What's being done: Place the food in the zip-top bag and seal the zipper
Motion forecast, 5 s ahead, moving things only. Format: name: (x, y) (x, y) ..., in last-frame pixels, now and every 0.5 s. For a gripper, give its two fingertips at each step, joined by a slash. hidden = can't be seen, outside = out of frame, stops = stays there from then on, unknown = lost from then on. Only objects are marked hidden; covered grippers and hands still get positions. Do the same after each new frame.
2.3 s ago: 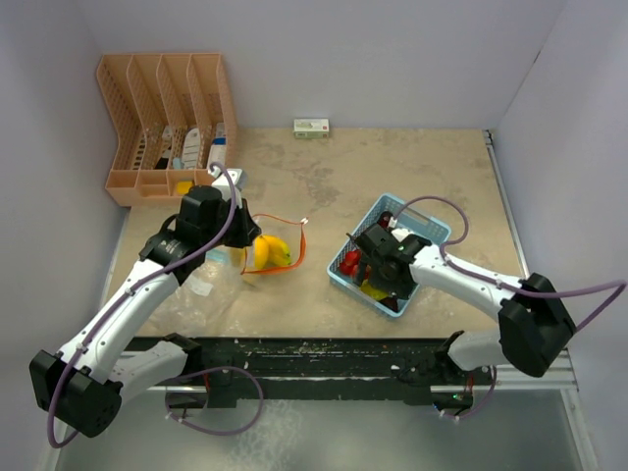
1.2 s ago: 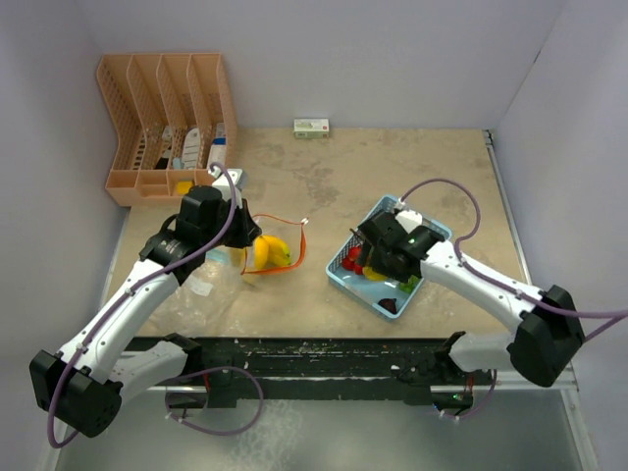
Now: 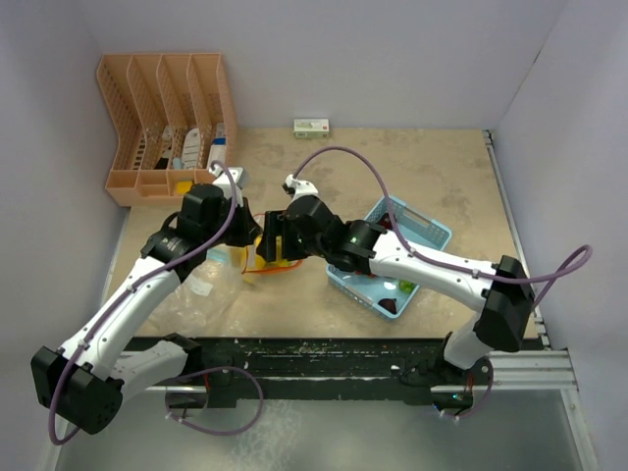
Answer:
clear bag with orange zipper: (265, 247) (269, 247) (273, 247) (276, 246) (280, 246) (284, 246) (288, 245) (290, 247) (291, 249) stops
yellow banana bunch: (269, 250) (273, 251) (276, 252) (280, 253) (284, 254) (288, 255) (292, 256) (293, 257) (293, 259) stops
yellow lemon: (259, 253) (265, 255) (270, 257) (276, 260) (282, 262) (287, 264) (293, 266) (295, 268) (295, 270) stops
yellow-green star fruit: (277, 253) (281, 251) (285, 249) (289, 246) (293, 244) (297, 242) (301, 239) (303, 240) (304, 243) (304, 247) (305, 250)
clear bag with blue zipper: (200, 288) (204, 289) (209, 290) (213, 291) (217, 292) (222, 293) (226, 294) stops
robot's left gripper: (261, 230)/(261, 230) (261, 229)/(261, 229) (261, 229)/(261, 229) (259, 230)/(259, 230) (257, 229)/(257, 229) (269, 241)/(274, 241) (278, 238)/(287, 239) (255, 221)/(281, 234) (205, 203)/(242, 219) (196, 204)/(233, 227) (251, 207)/(270, 245)
robot's right gripper: (260, 249)/(285, 245) (259, 239)/(294, 234) (286, 247)/(316, 246) (301, 244)/(301, 244) (291, 210)/(291, 210) (287, 218)/(287, 218) (294, 214)/(294, 214) (306, 212)/(306, 212) (306, 202)/(306, 202) (314, 242)/(314, 242) (320, 265)/(320, 265)

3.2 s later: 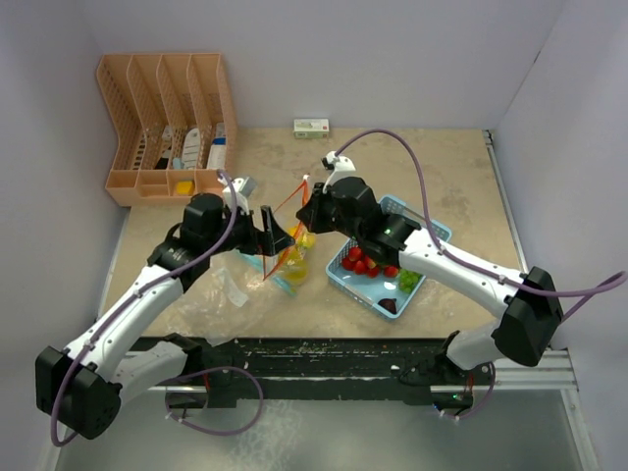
clear bag with orange zipper: (289, 245) (290, 247) (291, 250) (292, 252) (293, 254) (294, 256) (295, 258) (296, 261) (297, 263) stops
yellow banana bunch: (293, 256) (293, 258) (293, 260) (293, 261) (293, 263) (293, 265) (293, 267) (293, 268) (293, 270) stops
yellow lemon: (295, 267) (295, 269) (295, 271) (295, 274) (295, 276) (295, 278) (295, 280) (295, 283) (295, 285) stops
yellow-green star fruit: (303, 238) (304, 242) (304, 245) (304, 248) (305, 251) (305, 254) (306, 257) (306, 261) (307, 264) (307, 267) (307, 270)
robot's left gripper: (269, 236)/(293, 240) (231, 208)/(262, 227) (194, 203)/(232, 220) (226, 210)/(254, 244) (268, 208)/(282, 246) (294, 219)/(289, 260) (306, 226)/(297, 264) (321, 238)/(305, 274) (323, 257)/(316, 269) (319, 264)/(319, 264) (310, 257)/(310, 257)
robot's right gripper: (299, 214)/(299, 214) (313, 205)/(313, 205) (305, 218)/(305, 218) (317, 253)/(317, 253) (327, 274)/(327, 274) (331, 282)/(331, 282) (331, 282)/(331, 282) (329, 281)/(329, 281) (325, 278)/(325, 278) (321, 269)/(321, 269) (329, 261)/(341, 229)

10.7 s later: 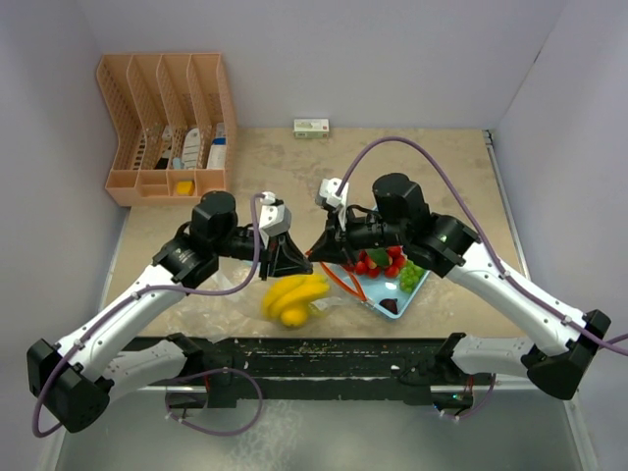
robot's left gripper: (314, 268)/(313, 270) (311, 259)/(311, 259) (307, 259)/(307, 259) (307, 256)/(307, 256) (306, 263)/(306, 263) (313, 262)/(313, 269) (315, 268)/(315, 268) (310, 265)/(310, 265) stops
robot's right gripper: (309, 253)/(309, 253) (310, 253)/(310, 253) (312, 256)/(313, 255) (313, 262)/(313, 259) (311, 268)/(311, 268) (312, 272)/(312, 271) (316, 272)/(317, 264) (322, 266)/(329, 236) (312, 255)/(318, 232) (309, 259)/(315, 236) (311, 258)/(316, 239)

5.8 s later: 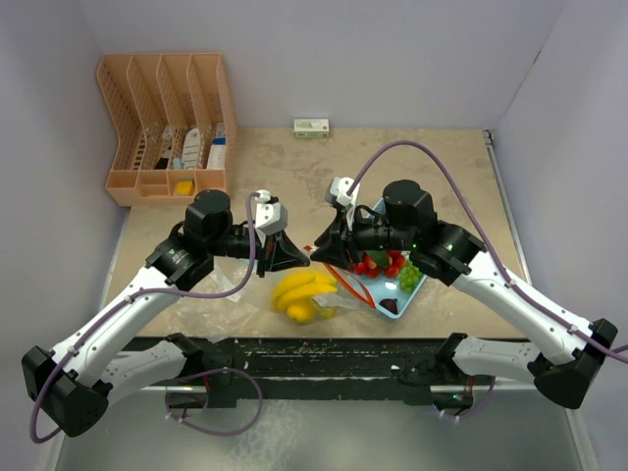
clear bag with orange zipper: (316, 291) (313, 289) (303, 288) (296, 292) (298, 292) (301, 291) (304, 288) (298, 284) (291, 277) (287, 259) (282, 239)
yellow banana bunch: (301, 291) (298, 291) (288, 289) (281, 294) (283, 294) (286, 293) (290, 289) (283, 286) (275, 279) (272, 261) (269, 243)
yellow lemon: (300, 311) (297, 311) (287, 309) (279, 314) (281, 315) (285, 314) (288, 310) (281, 307) (274, 300) (271, 281) (270, 263)
yellow-green star fruit: (323, 308) (320, 308) (309, 307) (299, 311) (302, 310) (306, 310) (310, 308) (304, 304) (297, 299) (293, 282) (291, 261)
robot's left gripper: (310, 262)/(310, 262) (310, 262)/(310, 262) (307, 260)/(307, 260) (306, 262)/(306, 262) (311, 257)/(311, 263) (314, 267)/(314, 267) (310, 260)/(310, 260) (301, 255)/(301, 255) (289, 239)/(289, 239) (276, 213)/(276, 213) (267, 192)/(267, 192)
robot's right gripper: (311, 255)/(314, 244) (311, 247)/(311, 247) (316, 251)/(316, 251) (317, 257)/(317, 257) (316, 256)/(316, 256) (315, 257)/(315, 257) (313, 253)/(313, 253) (316, 260)/(316, 260) (320, 270)/(320, 270) (322, 268)/(322, 268) (332, 266)/(332, 266)

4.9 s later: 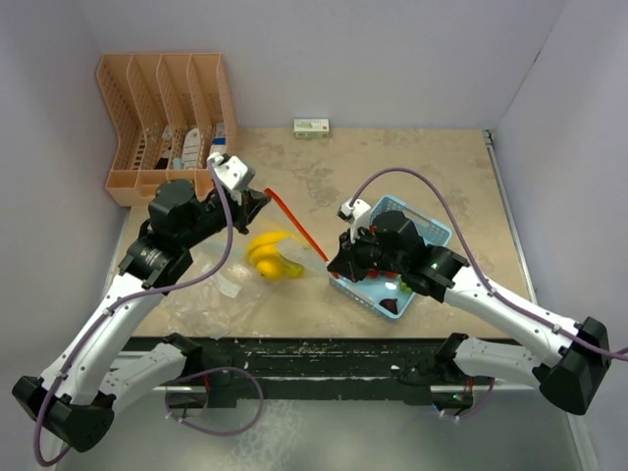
clear bag with orange zipper: (284, 244) (275, 209) (258, 186) (249, 189) stops
yellow banana bunch: (271, 247) (258, 220) (246, 200) (241, 206) (242, 205) (242, 205) (241, 204) (240, 203) (240, 203) (245, 198) (247, 201)
yellow lemon: (270, 268) (268, 237) (260, 211) stops
yellow-green star fruit: (292, 268) (285, 223) (271, 192) (266, 197) stops
clear bag with blue zipper: (221, 288) (221, 288) (221, 288) (221, 288) (221, 288) (215, 289) (202, 293) (194, 297) (190, 298) (235, 267) (287, 226)
robot's left gripper: (269, 194)/(269, 194) (263, 170)/(263, 170) (233, 130)/(256, 136) (198, 148)/(237, 159) (197, 191)/(234, 199) (199, 200)/(235, 208) (199, 203)/(235, 211) (199, 204)/(235, 211) (198, 204)/(234, 212) (203, 198)/(237, 200) (239, 217)/(260, 207)
robot's right gripper: (330, 266)/(330, 266) (332, 273)/(356, 262) (331, 257)/(361, 243) (290, 251)/(315, 238) (266, 267)/(285, 258) (258, 270)/(268, 264) (249, 281)/(256, 277) (238, 291)/(242, 289) (235, 292)/(235, 292) (271, 241)/(271, 241) (320, 226)/(320, 226)

